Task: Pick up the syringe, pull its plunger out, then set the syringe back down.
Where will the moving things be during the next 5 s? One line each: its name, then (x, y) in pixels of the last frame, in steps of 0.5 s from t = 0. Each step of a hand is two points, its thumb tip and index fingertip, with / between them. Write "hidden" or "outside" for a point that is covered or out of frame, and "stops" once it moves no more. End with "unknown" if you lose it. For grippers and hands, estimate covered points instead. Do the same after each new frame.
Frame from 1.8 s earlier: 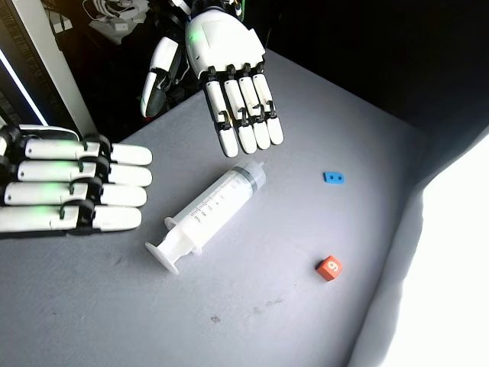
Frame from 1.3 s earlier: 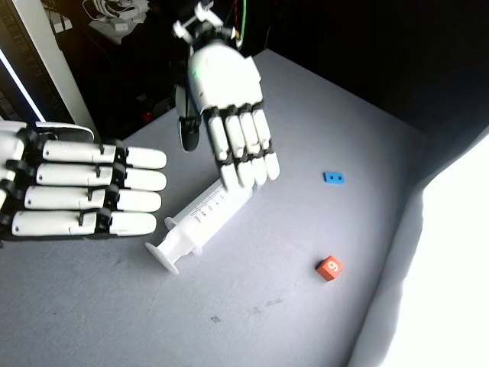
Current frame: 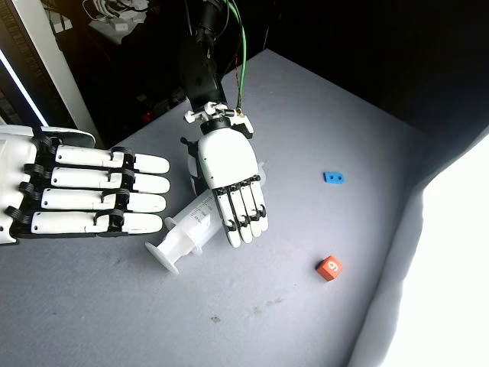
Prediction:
large plastic syringe: (210, 213) (206, 209) (201, 203) (201, 193) (206, 179) (210, 169) (212, 168) (215, 168) (216, 167) (212, 167) (194, 170)
left robot hand: (95, 142)/(170, 165) (95, 143)/(169, 166) (96, 142)/(169, 164) (103, 144)/(171, 191) (124, 145)/(197, 211) (142, 147)/(222, 206) (144, 161)/(218, 209) (154, 175)/(219, 215) (163, 178)/(197, 210) (159, 178)/(193, 209) (138, 181)/(171, 213)
right robot hand: (199, 195)/(235, 247) (195, 193)/(227, 232) (191, 187)/(220, 222) (194, 175)/(224, 210) (199, 159)/(232, 197) (201, 149)/(233, 190) (202, 148)/(235, 191) (206, 147)/(239, 188) (208, 146)/(241, 187) (205, 145)/(238, 187) (192, 144)/(224, 191)

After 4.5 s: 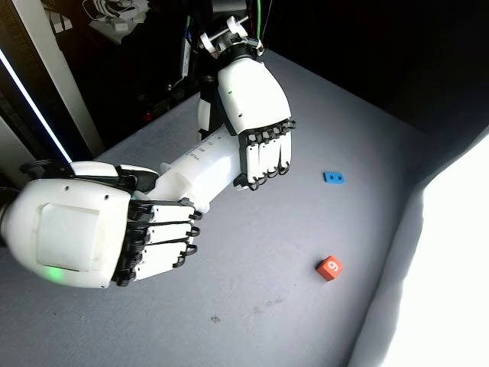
large plastic syringe: (212, 167) (194, 170) (177, 181) (154, 196) (151, 205) (154, 206) (165, 206) (187, 208) (194, 207) (209, 199) (216, 191)
left robot hand: (159, 178)/(193, 209) (138, 181)/(171, 213) (110, 192)/(138, 228) (75, 207)/(102, 246) (60, 224)/(87, 262) (60, 228)/(86, 268) (64, 231)/(118, 292) (71, 215)/(130, 331) (69, 204)/(128, 333) (71, 209)/(130, 331) (71, 208)/(132, 325)
right robot hand: (205, 145)/(238, 187) (192, 144)/(224, 191) (189, 143)/(220, 192) (187, 143)/(219, 191) (196, 143)/(228, 189) (203, 143)/(236, 186) (210, 142)/(244, 184) (220, 143)/(257, 181) (225, 145)/(261, 182) (231, 147)/(265, 180) (230, 150)/(262, 176)

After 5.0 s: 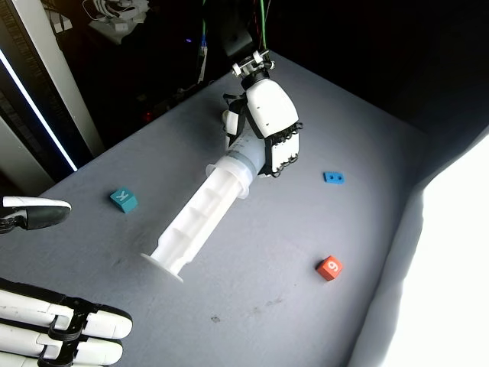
large plastic syringe: (216, 191) (212, 193) (207, 195) (205, 197) (208, 200) (213, 203) stops
left robot hand: (71, 208)/(132, 325) (72, 210)/(133, 323) (72, 212)/(134, 321) (73, 211)/(136, 318) (72, 212)/(136, 317) (72, 214)/(136, 316) (73, 214)/(137, 316) (73, 214)/(137, 315) (73, 217)/(123, 303) (76, 225)/(88, 275) (77, 230)/(67, 258)
right robot hand: (230, 150)/(262, 176) (225, 153)/(256, 177) (220, 156)/(250, 179) (217, 158)/(247, 181) (218, 160)/(255, 189) (217, 165)/(262, 194) (214, 168)/(268, 196) (215, 166)/(281, 193) (214, 156)/(274, 176) (204, 141)/(235, 143) (197, 132)/(212, 123)

